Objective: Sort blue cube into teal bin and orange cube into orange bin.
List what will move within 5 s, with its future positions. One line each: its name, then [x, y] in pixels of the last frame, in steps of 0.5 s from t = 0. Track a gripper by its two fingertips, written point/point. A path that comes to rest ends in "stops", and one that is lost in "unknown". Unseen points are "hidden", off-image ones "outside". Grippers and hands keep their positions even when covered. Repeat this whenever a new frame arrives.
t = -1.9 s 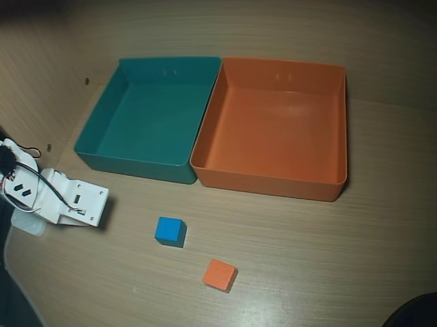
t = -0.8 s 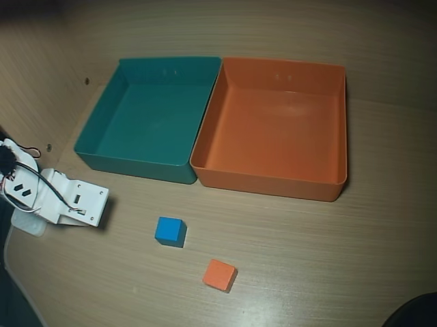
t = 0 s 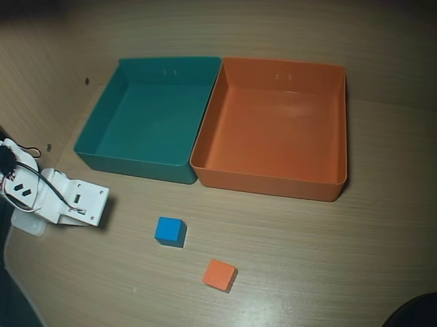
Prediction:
blue cube: [171, 232] [171, 232] [171, 232] [171, 232] [171, 232] [171, 232] hidden hidden hidden [170, 135] [160, 95]
gripper: [89, 226]/[89, 226] [89, 226]/[89, 226] [89, 226]/[90, 226] [82, 211]/[88, 198] [137, 212]/[154, 175] [169, 234]/[185, 199] [167, 256]/[178, 222] [170, 256]/[178, 227] [172, 258]/[177, 242] [177, 186]/[180, 167] [170, 97]/[165, 87]

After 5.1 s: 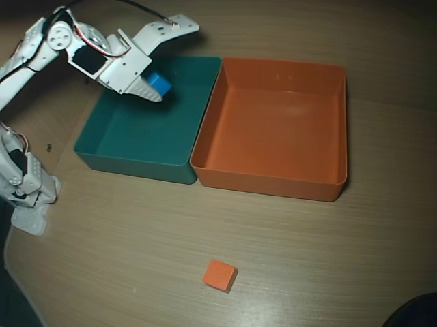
blue cube: [158, 84] [144, 110] [150, 131] hidden hidden hidden hidden [150, 131] stops
orange cube: [220, 276] [220, 276] [220, 276] [220, 276] [220, 276] hidden hidden hidden hidden [233, 238] [238, 114]
gripper: [164, 101]/[158, 92] [149, 122]/[143, 114] [148, 122]/[137, 104] [162, 137]/[162, 136] [160, 215]/[161, 213] [209, 288]/[219, 261] [217, 299]/[231, 260] [215, 300]/[228, 264] [215, 301]/[222, 283] [231, 256]/[238, 232] [245, 109]/[241, 94]

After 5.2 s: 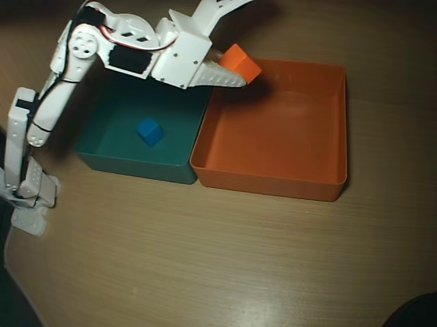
orange cube: [240, 65] [250, 104] [258, 112] [266, 120] [271, 125] stops
gripper: [248, 83]/[242, 71] [258, 117]/[252, 106] [280, 118]/[268, 96] [292, 123]/[279, 100] [275, 131]/[271, 122] [247, 78]/[247, 78] [208, 119]/[208, 118] [127, 166]/[128, 165] [117, 194]/[117, 193] [109, 216]/[110, 215] [92, 228]/[92, 227]

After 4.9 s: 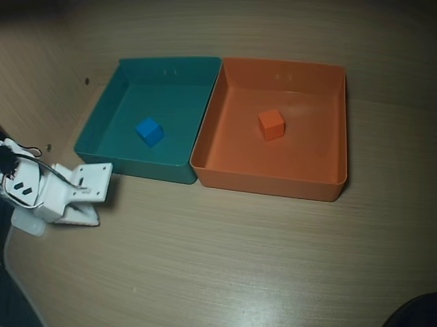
gripper: [100, 225]/[100, 224] [89, 229]/[90, 229] stops

